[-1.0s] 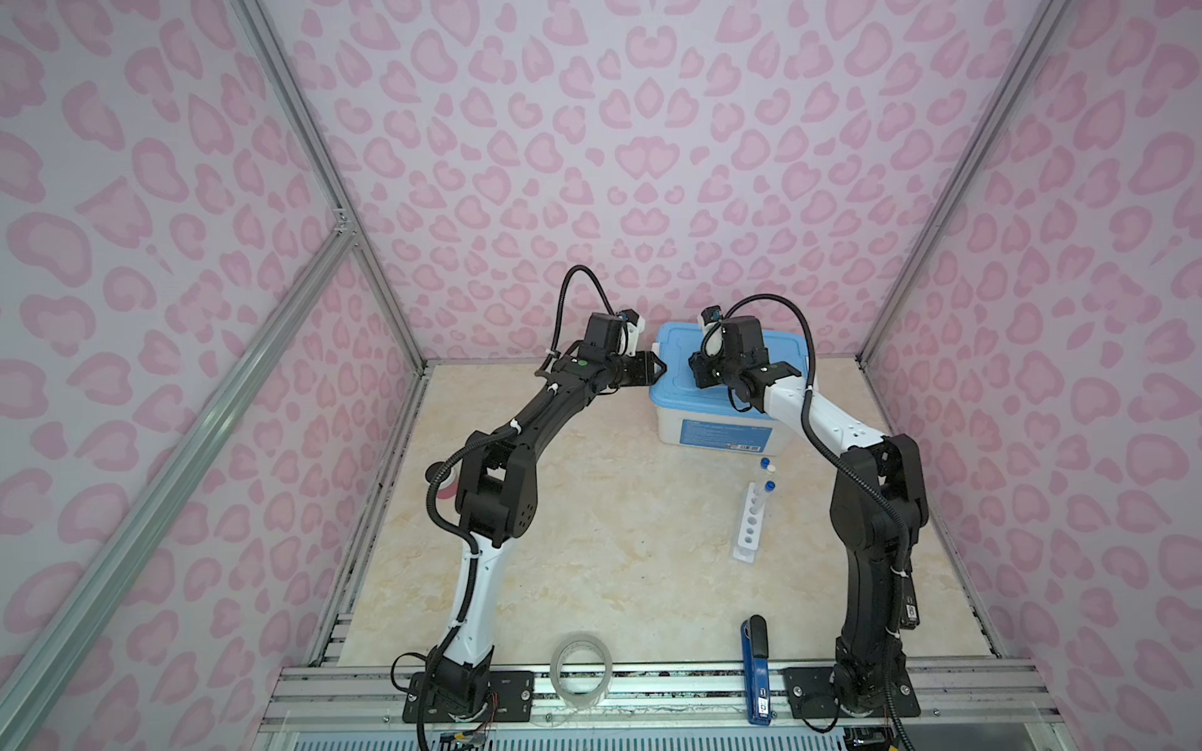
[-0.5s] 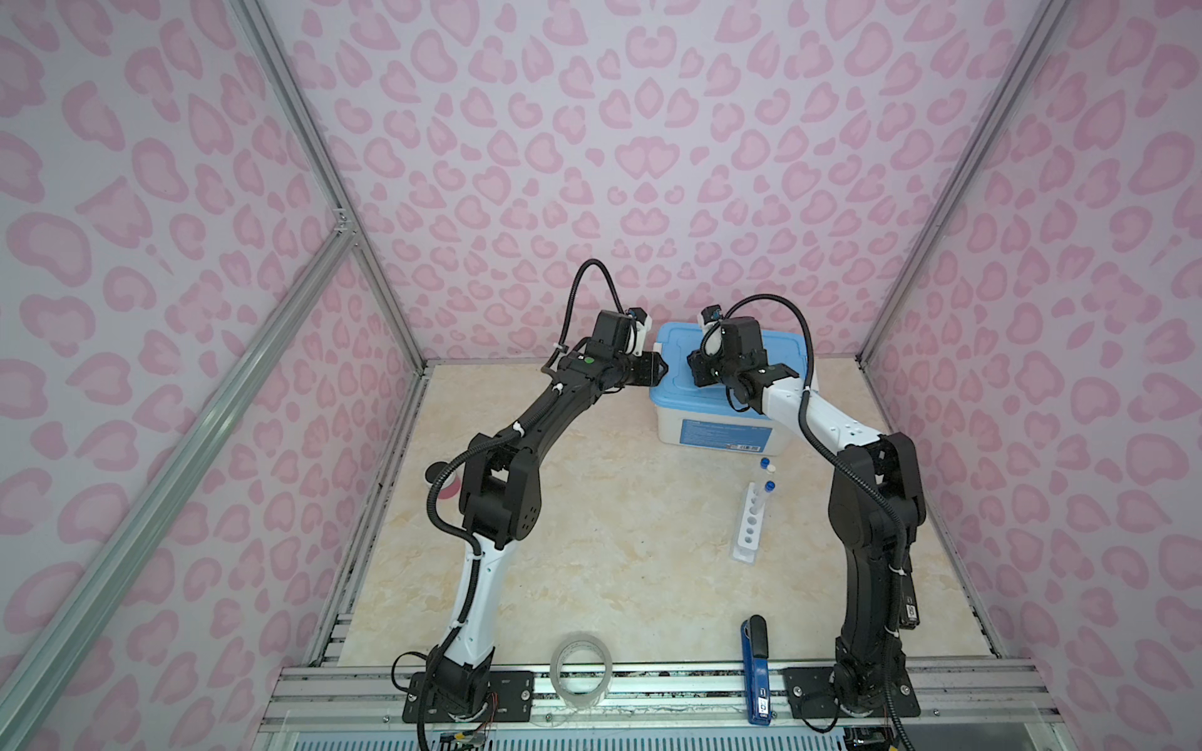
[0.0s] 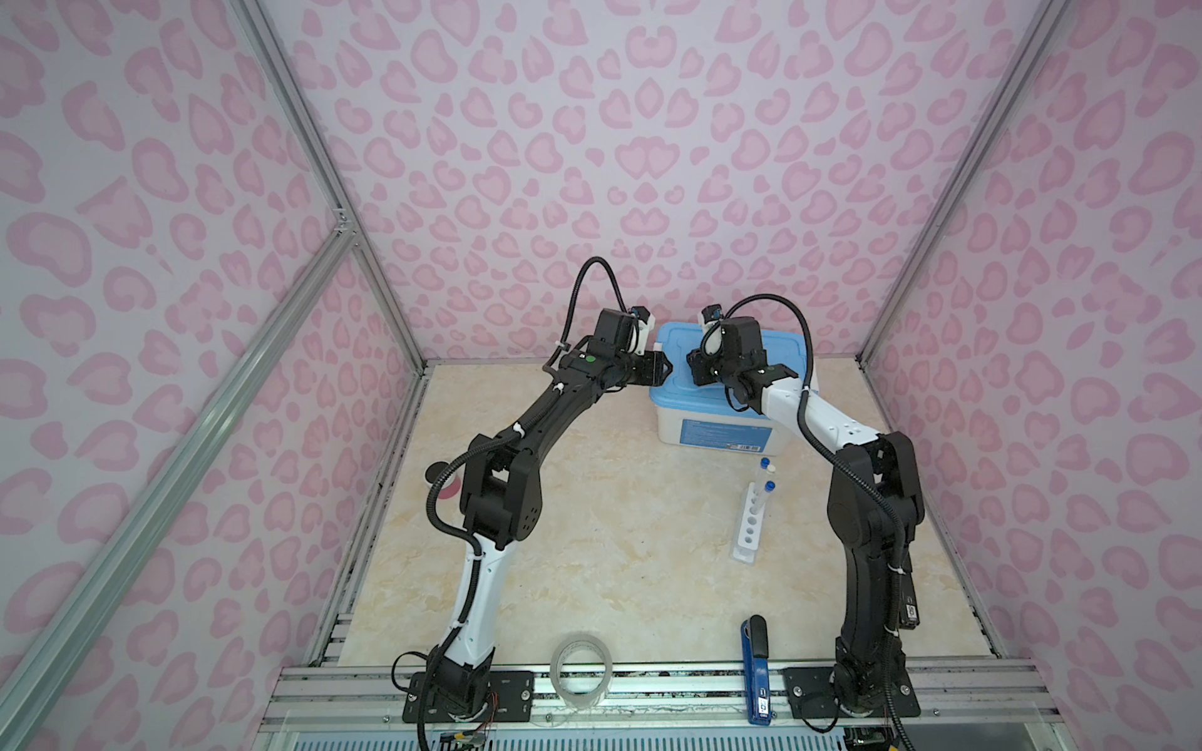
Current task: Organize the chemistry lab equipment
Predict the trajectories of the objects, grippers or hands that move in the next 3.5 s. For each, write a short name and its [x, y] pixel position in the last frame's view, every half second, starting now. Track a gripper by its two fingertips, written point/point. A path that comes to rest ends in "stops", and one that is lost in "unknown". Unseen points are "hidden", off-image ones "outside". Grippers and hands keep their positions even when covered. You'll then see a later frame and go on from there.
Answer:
robot's left gripper: [653, 366]/[674, 368] [648, 355]/[670, 356] [615, 377]/[638, 378] [537, 338]/[572, 345] [480, 432]/[521, 429] [450, 480]/[490, 468] [449, 483]/[488, 472] [458, 465]/[500, 458]
robot's right gripper: [688, 362]/[703, 359] [689, 360]/[703, 357] [691, 361]/[706, 358] [713, 357]/[733, 352] [785, 397]/[826, 393] [826, 467]/[884, 479] [830, 485]/[883, 503] [809, 465]/[860, 477]

